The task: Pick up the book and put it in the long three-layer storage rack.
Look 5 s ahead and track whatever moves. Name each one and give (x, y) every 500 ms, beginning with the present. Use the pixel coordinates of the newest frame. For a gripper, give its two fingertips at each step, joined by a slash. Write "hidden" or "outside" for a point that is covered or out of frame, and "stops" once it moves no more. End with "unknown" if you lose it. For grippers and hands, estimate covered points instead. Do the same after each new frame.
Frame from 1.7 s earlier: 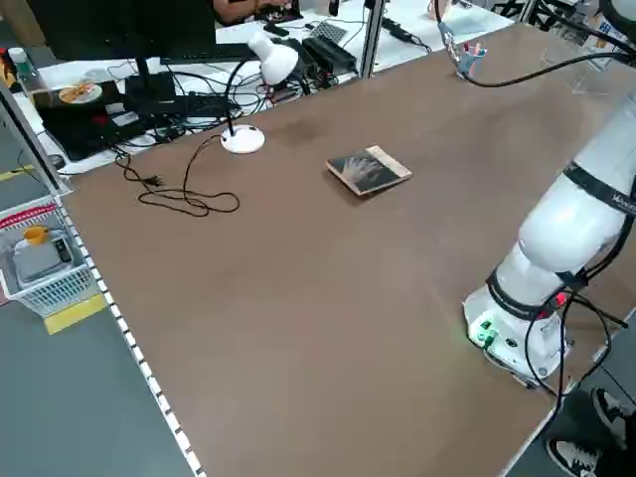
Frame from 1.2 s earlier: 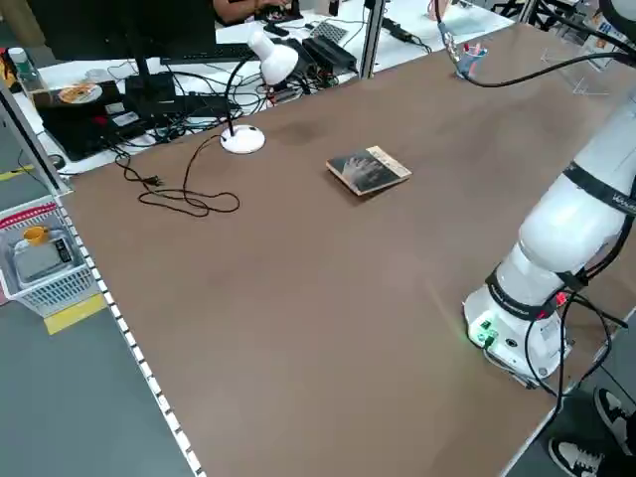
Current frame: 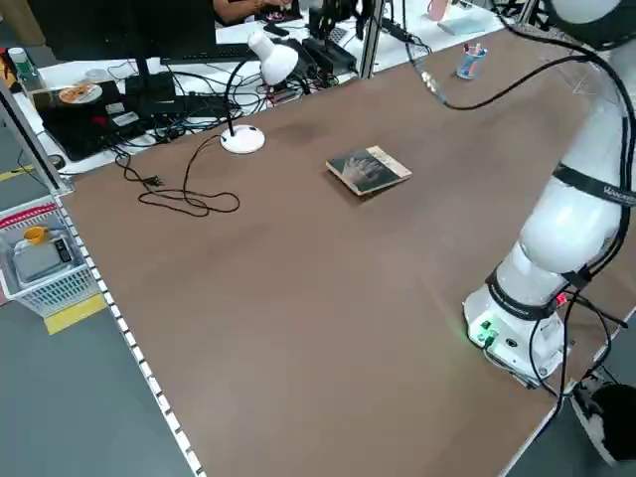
black two-finger gripper: (326, 50)/(361, 37) (328, 78)/(362, 64) (330, 106)/(363, 91) (332, 132)/(364, 116) (332, 153)/(363, 137) (332, 167)/(362, 151) (331, 171)/(360, 154) (331, 174)/(359, 157) stops

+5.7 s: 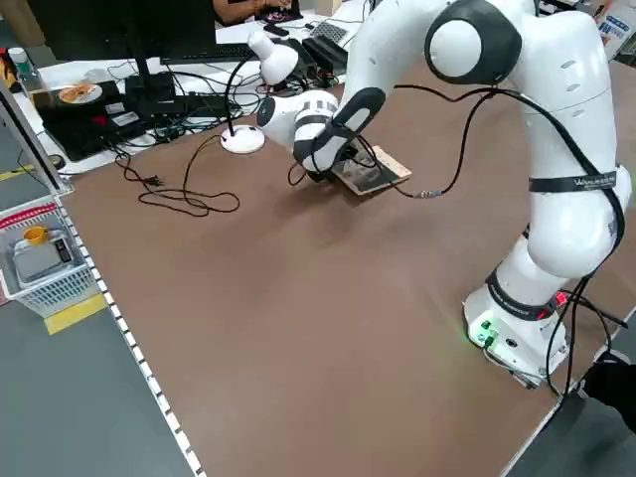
black two-finger gripper: (335, 179)/(359, 159) (337, 179)/(359, 159) (339, 179)/(359, 159) (342, 179)/(360, 160) (343, 179)/(361, 161) (345, 180)/(361, 162) stops

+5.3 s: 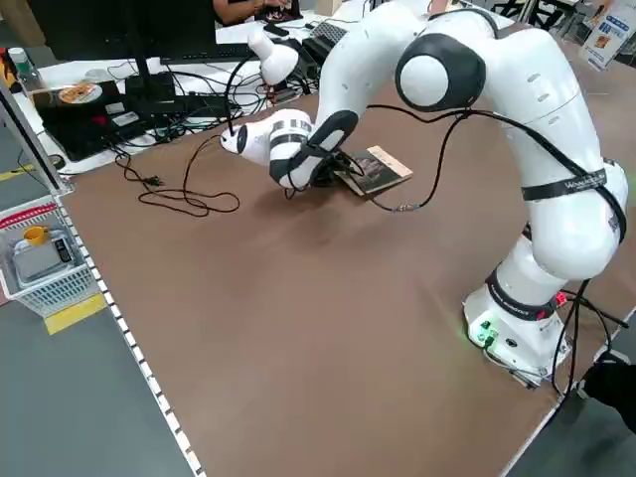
dark-covered book: (370, 170) (371, 170) (372, 170) (374, 167) (376, 160) (383, 150) hidden hidden hidden hidden hidden
black two-finger gripper: (350, 181)/(359, 167) (351, 179)/(358, 168) (353, 177)/(358, 169) (355, 172)/(359, 167) (359, 164)/(362, 160) (365, 147)/(368, 143) (380, 123)/(383, 119) (395, 98)/(398, 94) (410, 81)/(413, 77) (425, 68)/(428, 64) (444, 60)/(447, 56)

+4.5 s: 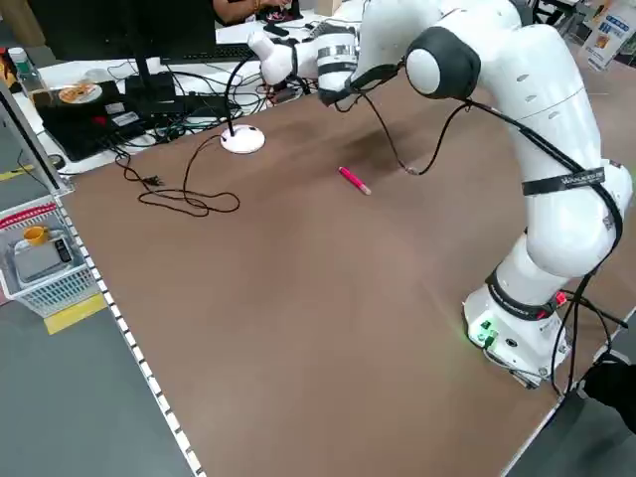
black two-finger gripper: (425, 68)/(428, 64) (444, 60)/(447, 56) (463, 54)/(466, 50) (481, 51)/(484, 47) (500, 48)/(503, 44) (515, 46)/(518, 43) (527, 45)/(530, 42) (538, 44)/(541, 41) (549, 43)/(552, 41) (554, 41)/(557, 40) (562, 40)/(565, 40)

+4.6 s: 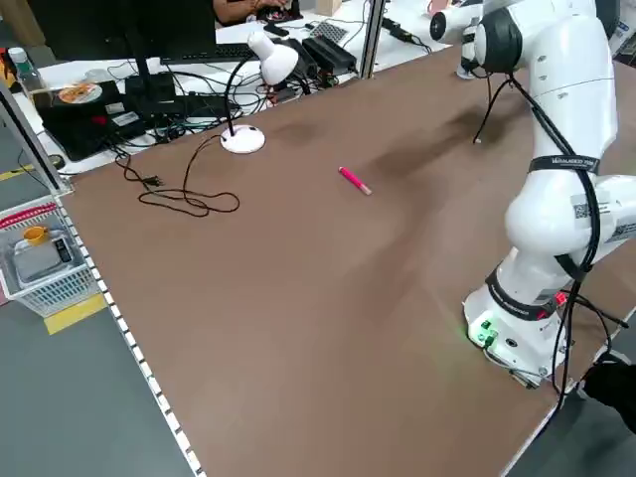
black two-finger gripper: (555, 41)/(558, 40) (563, 40)/(566, 40) (565, 40)/(568, 40) (565, 40)/(568, 40) (565, 40)/(568, 40) (565, 40)/(568, 40) (565, 40)/(568, 40) (563, 38)/(572, 42) (559, 36)/(575, 44) (558, 35)/(574, 43) (547, 34)/(564, 42)

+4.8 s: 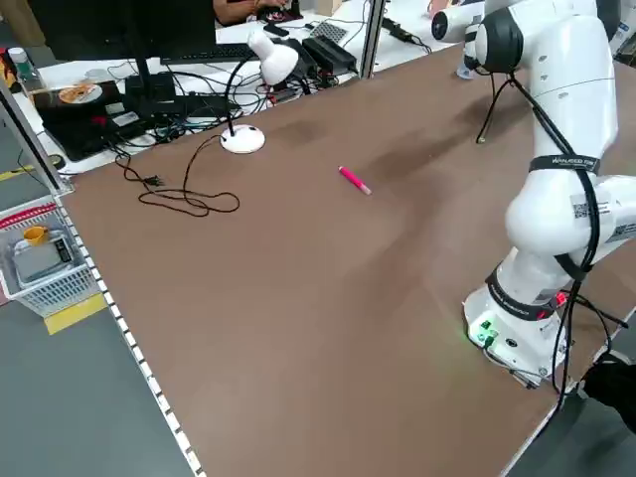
black two-finger gripper: (556, 34)/(573, 43) (533, 34)/(551, 41) (507, 35)/(526, 38) (471, 39)/(494, 34) (441, 48)/(467, 41) (411, 57)/(440, 48) (381, 66)/(412, 55) (379, 57)/(401, 48) (378, 48)/(386, 43) (377, 39)/(353, 42) (378, 35)/(349, 40)

